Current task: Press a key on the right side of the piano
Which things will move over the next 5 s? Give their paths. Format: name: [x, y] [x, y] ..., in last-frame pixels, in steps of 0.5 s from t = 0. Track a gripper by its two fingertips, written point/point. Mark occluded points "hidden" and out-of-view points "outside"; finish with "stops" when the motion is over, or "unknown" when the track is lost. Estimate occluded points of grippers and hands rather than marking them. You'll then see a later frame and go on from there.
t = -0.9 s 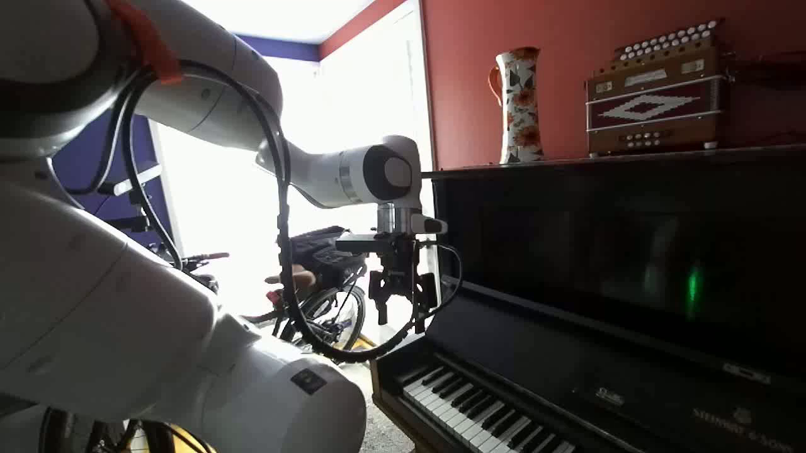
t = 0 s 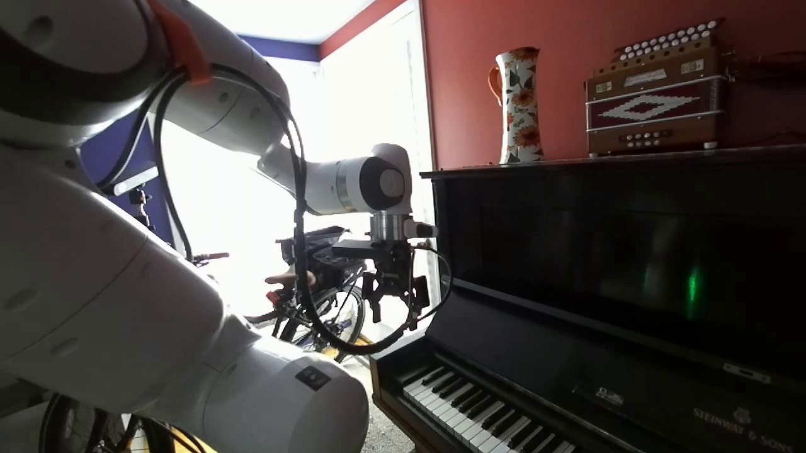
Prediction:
gripper: [414, 331]/[380, 324] [390, 343]/[359, 335] [389, 353]/[359, 344] [397, 369]/[376, 360] [406, 379]/[402, 377] [414, 384]/[413, 384] [415, 391]/[415, 390] stops

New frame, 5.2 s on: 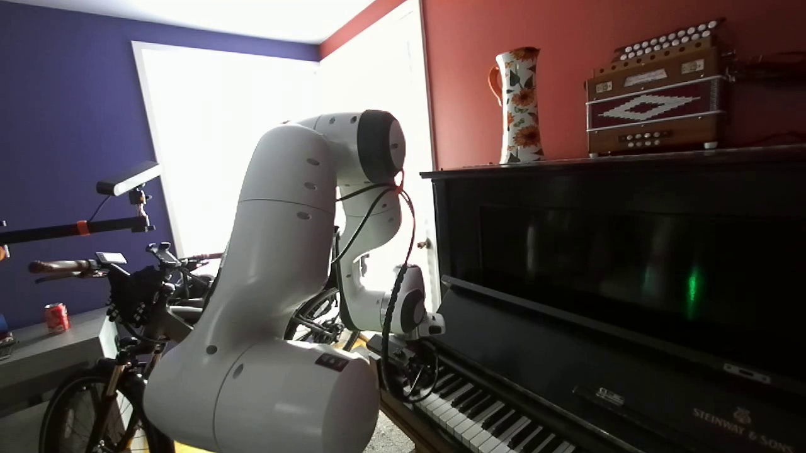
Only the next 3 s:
gripper: [416, 394]/[416, 394] [416, 391]/[416, 391] [418, 381]/[418, 380] [426, 376]/[414, 370] [432, 363]/[407, 354] [425, 348]/[399, 339] [412, 340]/[387, 330]

